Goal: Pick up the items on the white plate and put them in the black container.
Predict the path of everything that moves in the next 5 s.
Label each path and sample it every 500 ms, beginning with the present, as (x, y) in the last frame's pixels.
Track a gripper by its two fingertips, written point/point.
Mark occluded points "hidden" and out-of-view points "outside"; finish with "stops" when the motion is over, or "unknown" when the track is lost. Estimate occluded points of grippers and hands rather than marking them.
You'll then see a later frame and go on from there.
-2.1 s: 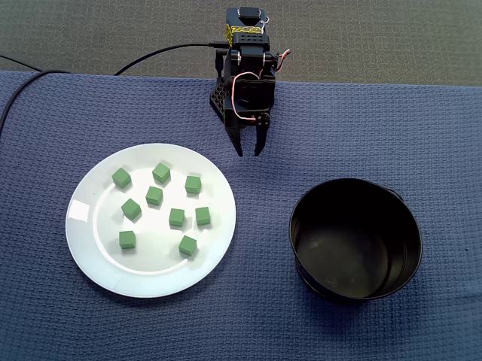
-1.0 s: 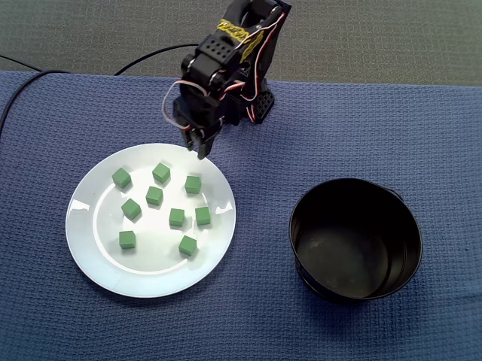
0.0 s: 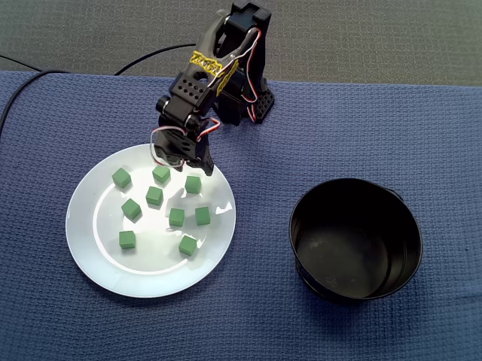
green cube: (193, 184) (193, 184) (190, 185) (181, 188) (205, 187) (277, 200) (345, 231) (339, 245) (326, 251) stops
gripper: (180, 173)/(195, 177) (180, 182)/(197, 187) (176, 189)/(192, 193) (178, 187)/(181, 188) (171, 193)/(173, 195) (271, 210)/(274, 210) (347, 241)/(350, 241) (334, 246)/(337, 247) (331, 233)/(348, 236) (238, 180)/(251, 186) (188, 175)/(186, 195)

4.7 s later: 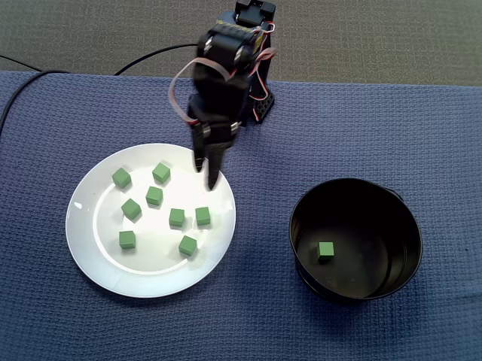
green cube: (203, 216) (203, 216) (203, 216) hidden hidden (184, 200) (263, 174) (346, 205) (354, 229) (344, 247) (344, 247)
gripper: (200, 172)/(204, 181) (193, 176)/(188, 207) (203, 192)/(201, 224) (201, 198)/(201, 223) (199, 202)/(199, 208) (188, 200)/(188, 202) (243, 170)/(244, 171) (351, 211)/(354, 211) (340, 236)/(342, 237) (331, 236)/(349, 246) (267, 206)/(280, 222)

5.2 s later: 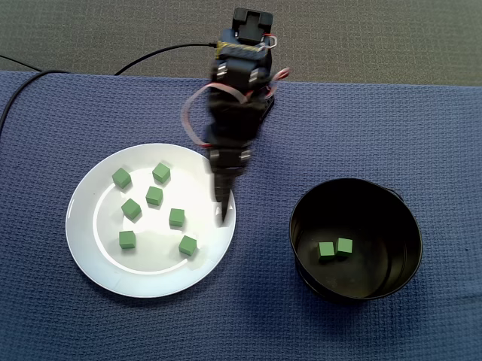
green cube: (177, 217) (177, 217) (177, 217) (177, 217) (177, 217) hidden hidden (308, 174) (339, 215) (350, 235) (364, 235)
gripper: (218, 201)/(217, 220) (190, 187)/(179, 211) (179, 189)/(168, 213) (176, 197)/(167, 220) (180, 203)/(176, 217) (180, 206)/(179, 208) (167, 177)/(167, 179) (316, 170)/(318, 171) (343, 225)/(345, 226) (341, 230)/(345, 232) (323, 205)/(346, 219)

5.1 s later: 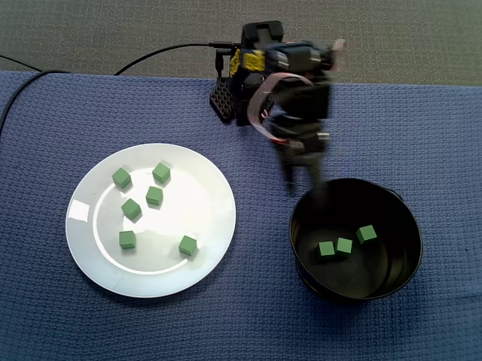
green cube: (188, 245) (188, 245) (188, 245) (188, 245) (188, 245) hidden hidden (250, 196) (353, 185) (362, 223) (355, 236)
gripper: (295, 198)/(310, 214) (197, 211)/(177, 236) (201, 217)/(180, 244) (189, 221)/(169, 248) (193, 224)/(178, 248) (193, 229)/(189, 237) (196, 224)/(195, 226) (227, 191)/(227, 192) (370, 189)/(373, 189) (357, 223)/(359, 224) (342, 223)/(366, 237)

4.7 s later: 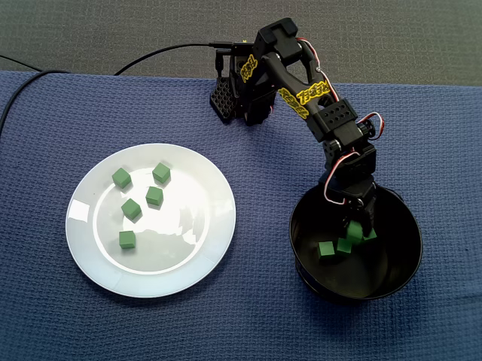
green cube: (161, 173) (161, 173) (161, 173) (161, 173) (161, 173) (161, 173) (161, 173) (162, 172) (166, 168) (141, 152) (268, 141)
gripper: (346, 227)/(351, 229) (334, 205)/(357, 222) (208, 138)/(197, 151) (188, 127)/(169, 151) (171, 138)/(153, 161) (165, 150)/(149, 170) (172, 154)/(159, 172) (171, 157)/(162, 171) (171, 158)/(169, 160) (148, 144)/(146, 146) (255, 149)/(256, 149)

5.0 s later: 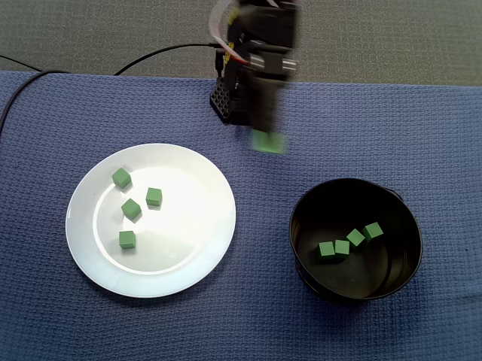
green cube: (268, 141) (302, 177) (336, 213) (357, 235) stops
green cube: (154, 197) (154, 197) (154, 197) (154, 197) (154, 197) (154, 197) (154, 197) (154, 197) (152, 194) (143, 183) (362, 179)
gripper: (255, 149)/(256, 149) (356, 234)/(358, 235) (336, 234)/(340, 237) (348, 191)/(370, 199) (177, 162)/(175, 182) (161, 172)/(156, 195) (153, 175)/(143, 194) (160, 183)/(153, 201) (159, 187)/(157, 192) (142, 171)/(141, 173) (268, 179)/(270, 179)

